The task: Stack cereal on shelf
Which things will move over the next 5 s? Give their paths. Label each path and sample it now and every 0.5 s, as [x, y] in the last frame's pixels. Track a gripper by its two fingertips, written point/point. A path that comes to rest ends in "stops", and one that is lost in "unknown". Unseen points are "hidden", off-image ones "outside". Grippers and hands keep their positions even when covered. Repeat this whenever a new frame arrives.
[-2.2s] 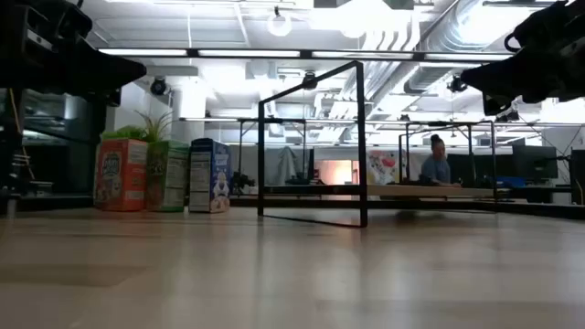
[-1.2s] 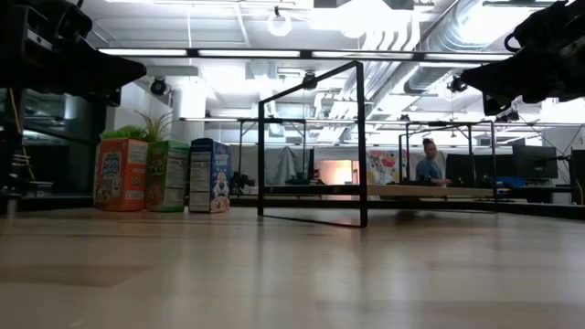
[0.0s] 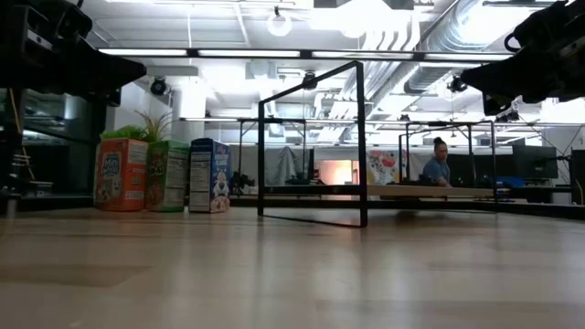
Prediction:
robot's left gripper: [147, 73]/[146, 72] [147, 73]/[146, 72] [147, 73]/[146, 72] [147, 73]/[146, 72] [147, 73]/[146, 72] [147, 73]/[146, 72] [147, 73]/[146, 72] [147, 73]/[146, 72] [147, 73]/[146, 72] [147, 73]/[146, 72] [153, 54]/[152, 52]

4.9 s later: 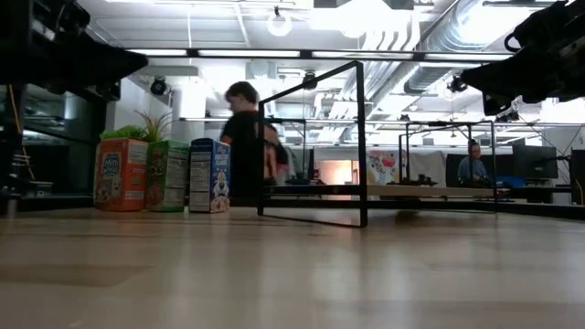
blue Frosted Flakes box: [209, 175] [209, 175] [209, 175] [210, 175] [212, 175] [211, 175] [210, 175] [209, 175] [208, 175] [208, 174] [227, 136]
robot's left gripper: [150, 61]/[149, 60] [165, 62]/[166, 53] [211, 101]/[223, 95] [206, 143]/[225, 140] [214, 149]/[234, 145] [216, 147]/[234, 144] [205, 140]/[224, 138] [208, 142]/[227, 140] [209, 156]/[228, 155] [211, 160]/[227, 160] [229, 128]/[238, 127]

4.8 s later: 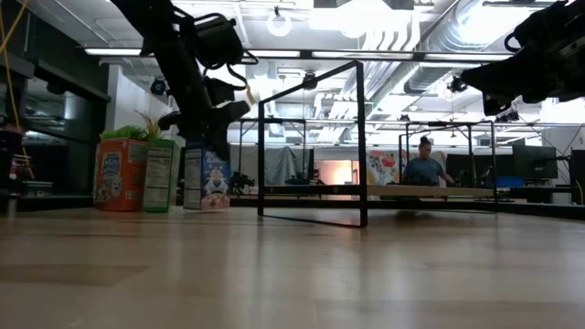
blue Frosted Flakes box: [207, 172] [258, 81] [284, 104] [300, 123] [301, 138] [302, 144] stops
robot's left gripper: [215, 157]/[225, 157] [264, 72]/[271, 70] [305, 93]/[312, 89] [310, 125]/[317, 123] [311, 131]/[318, 129] [310, 122]/[322, 117] [320, 101]/[332, 95] [284, 83]/[293, 83] [246, 39]/[250, 26] [214, 4]/outside [217, 9]/outside
robot's right gripper: [462, 77]/[462, 77] [462, 77]/[462, 77] [462, 77]/[462, 77] [462, 77]/[462, 77] [462, 77]/[462, 77] [462, 77]/[462, 77] [462, 77]/[462, 77] [462, 77]/[462, 77] [462, 77]/[462, 77] [461, 77]/[461, 77] outside

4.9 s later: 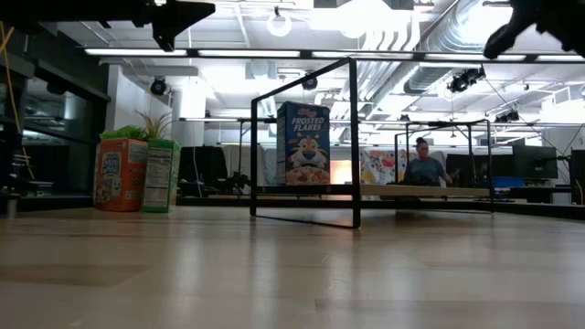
robot's left gripper: [216, 8]/outside [217, 9]/outside [216, 27]/[209, 0] [215, 35]/[209, 6] [215, 35]/[209, 6] [213, 30]/outside stops

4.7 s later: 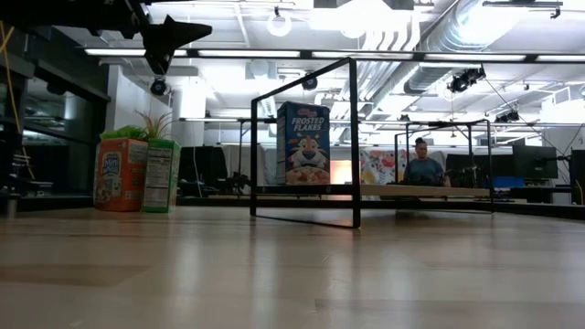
blue Frosted Flakes box: hidden hidden hidden hidden [303, 0] [312, 7] [360, 17] [399, 77] [370, 118] [345, 126] [333, 135]
robot's left gripper: [212, 30]/outside [212, 30]/outside [212, 30]/outside [212, 30]/outside [212, 31]/[204, 0] [211, 36]/[203, 6] [212, 36]/[204, 7] [213, 27]/outside [216, 16]/outside [216, 12]/outside [216, 11]/outside
robot's right gripper: outside outside outside outside outside outside outside [414, 64]/[410, 63] [381, 99]/[369, 99] [357, 109]/[345, 109] [341, 112]/[332, 110]

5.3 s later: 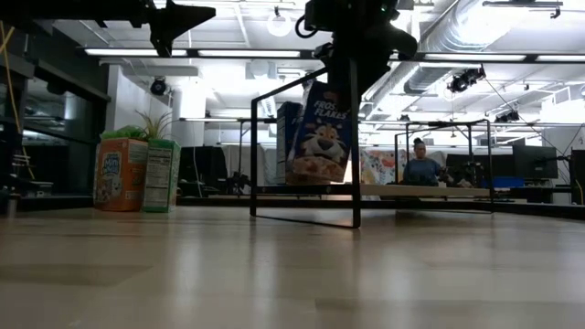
robot's left gripper: [216, 11]/outside [216, 12]/outside [216, 12]/outside [216, 12]/outside [216, 14]/outside [216, 14]/outside [216, 14]/outside [216, 14]/outside [216, 15]/outside [216, 15]/outside [216, 84]/[226, 78]
robot's right gripper: [341, 112]/[331, 110] [345, 114]/[329, 110] [346, 106]/[330, 101] [376, 79]/[368, 82] [372, 120]/[371, 120] [357, 143]/[357, 143] [348, 142]/[348, 142] [351, 140]/[351, 140] [381, 126]/[381, 126] [382, 91]/[382, 91] [383, 98]/[383, 98]

